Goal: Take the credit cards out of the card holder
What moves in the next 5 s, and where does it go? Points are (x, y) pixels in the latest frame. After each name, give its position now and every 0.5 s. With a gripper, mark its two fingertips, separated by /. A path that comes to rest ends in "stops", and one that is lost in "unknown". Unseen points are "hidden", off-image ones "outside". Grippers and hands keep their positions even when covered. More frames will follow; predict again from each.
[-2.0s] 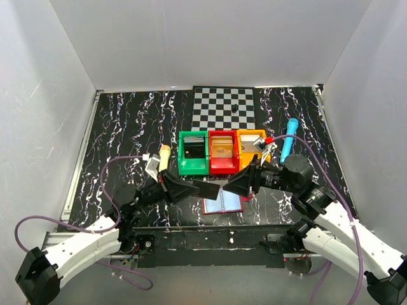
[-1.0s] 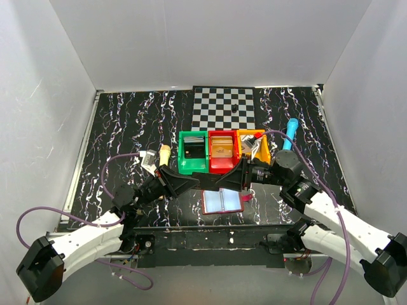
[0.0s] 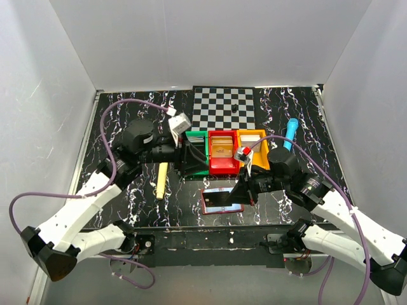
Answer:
black credit card: (218, 199) (217, 197) (216, 196) (215, 195) (212, 190) (200, 171) (194, 156) stops
robot's left gripper: (207, 159)/(210, 167) (217, 185)/(219, 199) (217, 187)/(218, 193) (217, 190)/(218, 192) (215, 190)/(216, 191) (198, 163)/(198, 165) (188, 149)/(188, 151) (194, 155)/(194, 157) stops
robot's right gripper: (225, 200)/(225, 200) (224, 199)/(224, 199) (223, 198)/(223, 198) (223, 198)/(223, 198) (224, 199)/(230, 188) (239, 186)/(247, 178) (237, 192)/(243, 184) (235, 199)/(239, 188) (232, 200)/(236, 191) stops

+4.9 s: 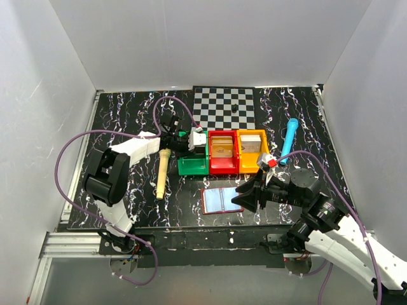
black credit card: (194, 154) (194, 154) (194, 154) (194, 154) (194, 154) (195, 156) (195, 164) stops
robot's left gripper: (195, 154)/(196, 156) (196, 154)/(196, 155) (196, 153)/(196, 155) (196, 153)/(196, 156) (195, 150)/(196, 154) (195, 148)/(195, 152) (195, 141)/(196, 145) (195, 130)/(198, 135) (174, 133)/(194, 138) (197, 176)/(213, 176) (198, 196)/(213, 194)
robot's right gripper: (231, 199)/(235, 190) (231, 199)/(234, 190) (231, 199)/(234, 190) (231, 199)/(235, 190) (230, 200)/(235, 190) (230, 199)/(234, 190) (230, 199)/(234, 190) (230, 195)/(235, 186) (234, 186)/(251, 182) (239, 195)/(254, 195) (244, 198)/(254, 199)

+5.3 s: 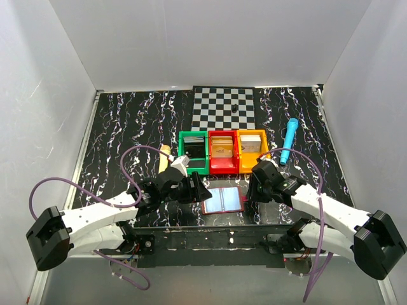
robot's left gripper: (199, 196)/(211, 195) (200, 199)/(212, 198) (205, 198)/(218, 197) (204, 197)/(218, 196) (204, 199)/(218, 198) (204, 199)/(217, 197) (202, 200)/(216, 198) (205, 201)/(219, 200) (213, 201)/(226, 201) (220, 201)/(232, 202) (216, 196)/(231, 198)
robot's right gripper: (247, 197)/(252, 198) (246, 201)/(246, 201) (244, 203)/(244, 203) (242, 200)/(242, 200) stops

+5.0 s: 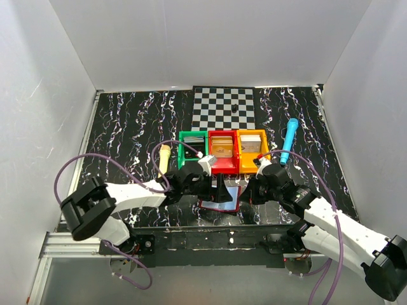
robot's left gripper: (218, 196)/(232, 199) (202, 199)/(218, 199) (205, 199)/(221, 200) (209, 201)/(224, 202) (215, 201)/(228, 203) (226, 196)/(237, 200) (226, 197)/(238, 201) (228, 195)/(241, 200) (224, 193)/(238, 197) (225, 193)/(240, 198) (205, 188)/(220, 195)

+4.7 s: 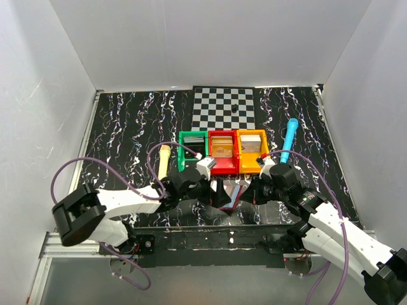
robot's left gripper: (215, 192)/(231, 199) (210, 190)/(223, 196) (224, 195)/(234, 201) (227, 198)/(233, 201) (223, 196)/(231, 200) (218, 192)/(231, 197) (212, 185)/(227, 191) (213, 193)/(223, 196) (211, 194)/(218, 196) (207, 197)/(213, 199) (197, 201)/(205, 202)
robot's right gripper: (240, 197)/(240, 197) (240, 198)/(240, 198) (241, 198)/(241, 198) (242, 199)/(242, 199) (242, 199)/(242, 199) (242, 199)/(242, 199) (243, 199)/(243, 199) (247, 202)/(255, 203) (241, 198)/(249, 198) (240, 200)/(248, 201) (233, 193)/(240, 192)

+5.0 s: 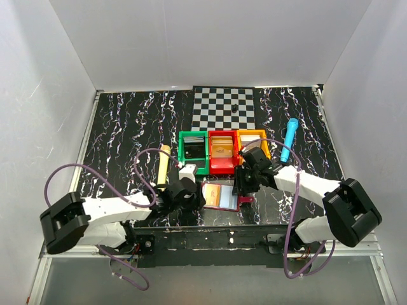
robot's left gripper: (197, 200)/(205, 201) (195, 196)/(204, 197) (191, 193)/(199, 193) (192, 196)/(200, 196) (194, 199)/(201, 199) (199, 199)/(203, 199) stops
robot's right gripper: (233, 192)/(240, 192) (231, 189)/(239, 188) (234, 193)/(243, 192) (228, 191)/(234, 191) (230, 184)/(237, 182) (214, 191)/(218, 190) (211, 193)/(216, 192) (210, 198)/(216, 197) stops

